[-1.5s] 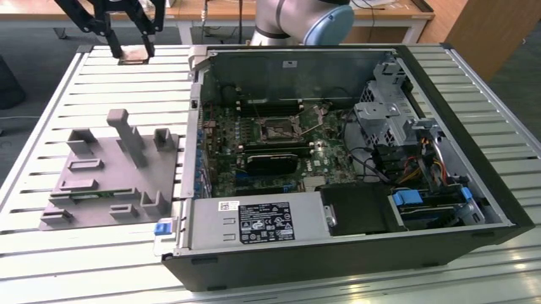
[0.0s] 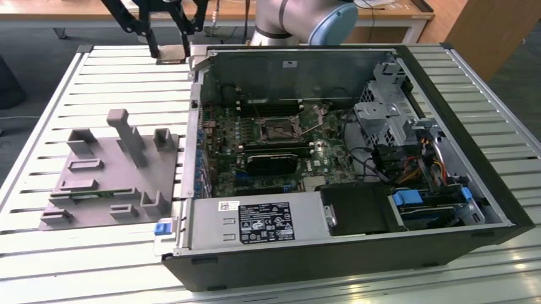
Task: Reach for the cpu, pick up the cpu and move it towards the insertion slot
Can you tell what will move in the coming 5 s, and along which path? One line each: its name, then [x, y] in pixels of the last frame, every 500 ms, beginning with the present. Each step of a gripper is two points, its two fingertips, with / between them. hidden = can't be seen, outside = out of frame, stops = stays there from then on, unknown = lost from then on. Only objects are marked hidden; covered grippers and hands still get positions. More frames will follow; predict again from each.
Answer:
square silver CPU: [171, 55] [181, 55] [191, 54] [199, 54] [206, 54] [213, 55] [220, 55] [225, 55] [230, 55] [235, 55] [242, 56]
black two-finger gripper: [156, 57]/[188, 55] [166, 57]/[198, 55] [176, 57]/[208, 55] [184, 57]/[216, 55] [191, 57]/[222, 55] [198, 57]/[229, 55] [204, 57]/[236, 56] [210, 57]/[241, 56] [215, 57]/[246, 56] [220, 58]/[251, 56] [227, 58]/[258, 57]

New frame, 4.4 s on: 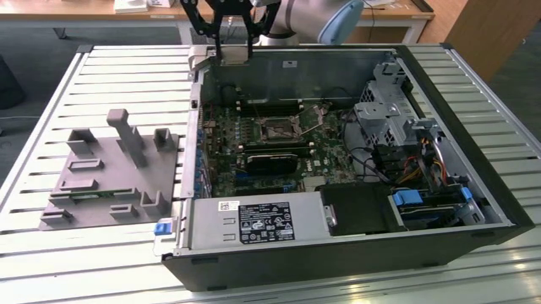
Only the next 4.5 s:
square silver CPU: [234, 55] [241, 56] [246, 56] [251, 56] [260, 56] [270, 57] [276, 57] [281, 57] [286, 58] [290, 58]
black two-finger gripper: [219, 57]/[250, 56] [225, 58]/[257, 56] [231, 58]/[262, 57] [237, 58]/[267, 57] [245, 59]/[276, 58] [254, 59]/[286, 58] [261, 60]/[292, 59] [267, 61]/[297, 60] [272, 61]/[302, 60] [276, 62]/[306, 61]

